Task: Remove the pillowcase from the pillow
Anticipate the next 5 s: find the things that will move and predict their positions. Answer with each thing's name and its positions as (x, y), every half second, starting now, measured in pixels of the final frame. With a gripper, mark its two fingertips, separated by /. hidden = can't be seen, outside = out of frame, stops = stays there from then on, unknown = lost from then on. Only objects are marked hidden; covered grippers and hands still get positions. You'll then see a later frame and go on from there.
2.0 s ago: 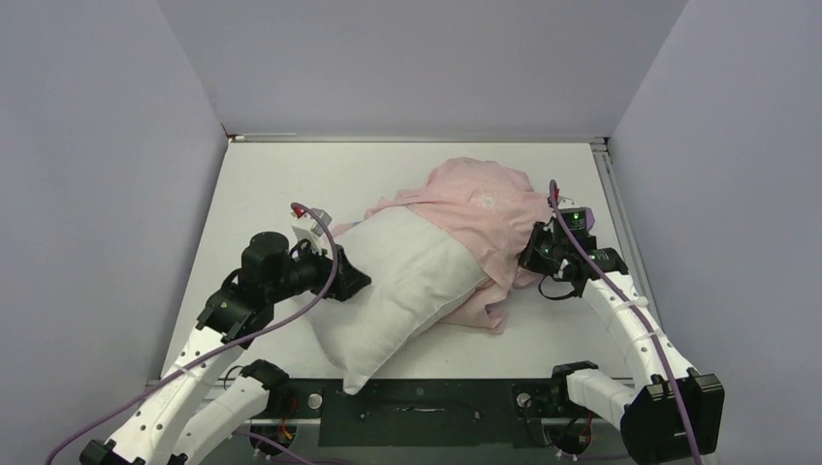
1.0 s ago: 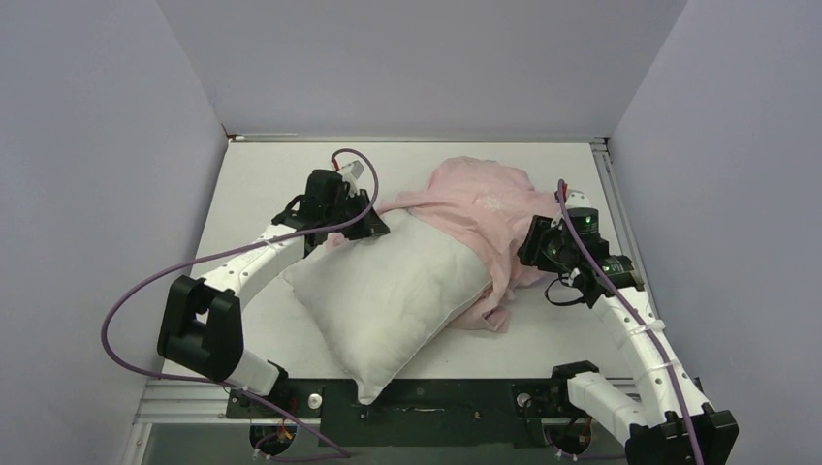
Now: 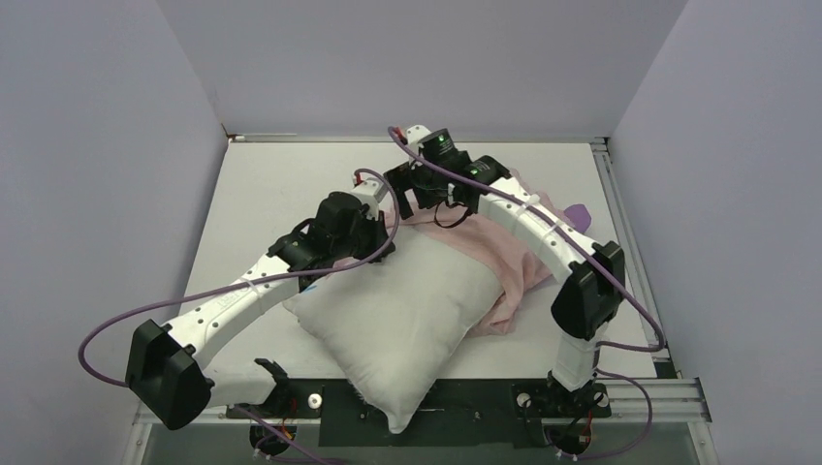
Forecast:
white pillow: (403, 308) (399, 302) (381, 267) (377, 268) (374, 259) (374, 259) (374, 259) (378, 250) (378, 245) (370, 239) (379, 242)
pink and purple pillowcase: (491, 248) (487, 251) (474, 254) (475, 261) (470, 259) (470, 259) (469, 257) (470, 244) (470, 235) (458, 217) (479, 233)
robot's left gripper: (394, 246)/(394, 246) (380, 241)/(380, 241) (332, 217)/(332, 217) (324, 219)/(330, 218) (332, 219)/(362, 228) (346, 265)/(380, 285) (364, 266)/(383, 273) (383, 261)/(383, 261) (380, 250)/(380, 250) (353, 228)/(353, 228) (343, 225)/(343, 225)
robot's right gripper: (396, 208)/(427, 191) (422, 208)/(423, 208) (476, 172)/(477, 172) (475, 185)/(477, 185) (459, 170)/(480, 170) (446, 210)/(480, 204) (437, 279)/(470, 267) (430, 304)/(464, 296) (435, 284)/(450, 281) (479, 235)/(480, 235) (530, 206)/(531, 206)

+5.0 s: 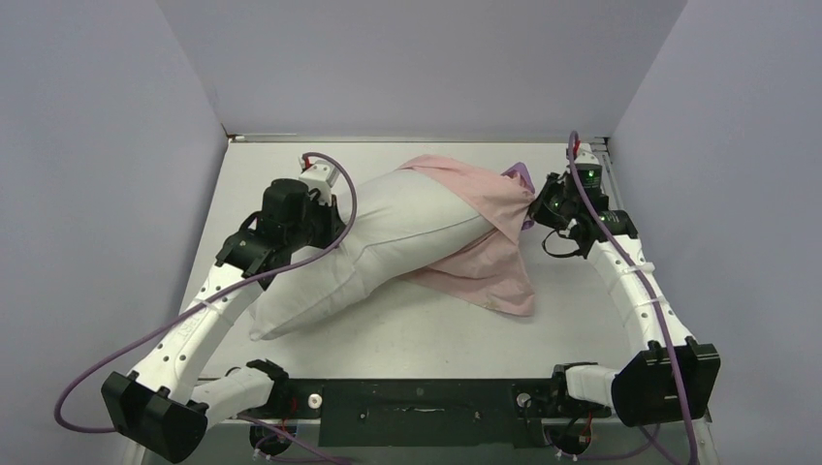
white pillow: (380, 243) (379, 263) (376, 268) (373, 272) (376, 283) (377, 291) (369, 280) (344, 255) (329, 242) (332, 248) (328, 251)
pink and purple pillowcase: (482, 235) (479, 235) (481, 235) (483, 235) (494, 255) (497, 265) (504, 256) (518, 222) (548, 217) (550, 230) (532, 267)
robot's left gripper: (343, 228)/(343, 228) (341, 262)/(362, 265) (355, 171)/(383, 173) (389, 204)/(394, 204) (412, 223)/(412, 223) (405, 230)/(405, 230) (378, 218)/(378, 219) (318, 204)/(318, 204) (313, 186)/(314, 186) (324, 193)/(325, 193) (303, 203)/(326, 198)
robot's right gripper: (531, 208)/(531, 209) (527, 252)/(531, 254) (525, 251)/(530, 252) (504, 224)/(533, 226) (455, 184)/(490, 180) (428, 212)/(438, 209) (484, 188)/(485, 188) (577, 166)/(578, 166) (607, 137)/(608, 137) (552, 165)/(555, 165) (511, 237)/(533, 240)

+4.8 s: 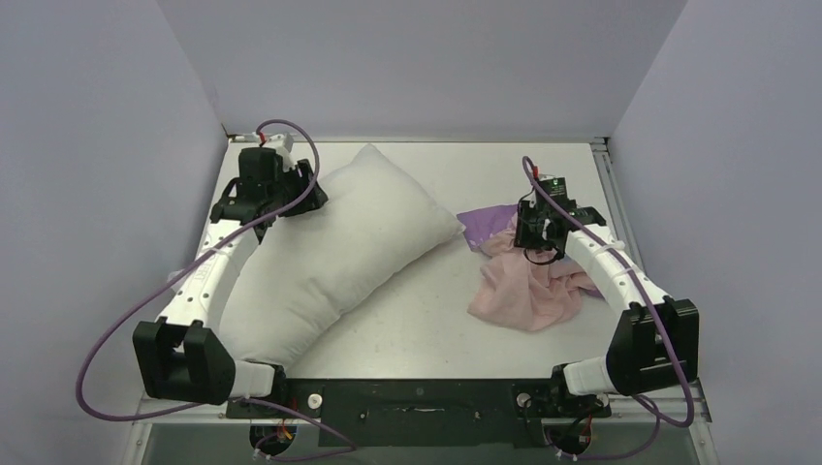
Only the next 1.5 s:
robot's left gripper: (308, 201)/(325, 197) (287, 197)/(326, 196) (226, 262)/(268, 250) (229, 286)/(266, 271)
robot's right gripper: (516, 241)/(525, 242) (555, 184)/(597, 194) (609, 236)/(653, 253) (606, 253)/(650, 267)

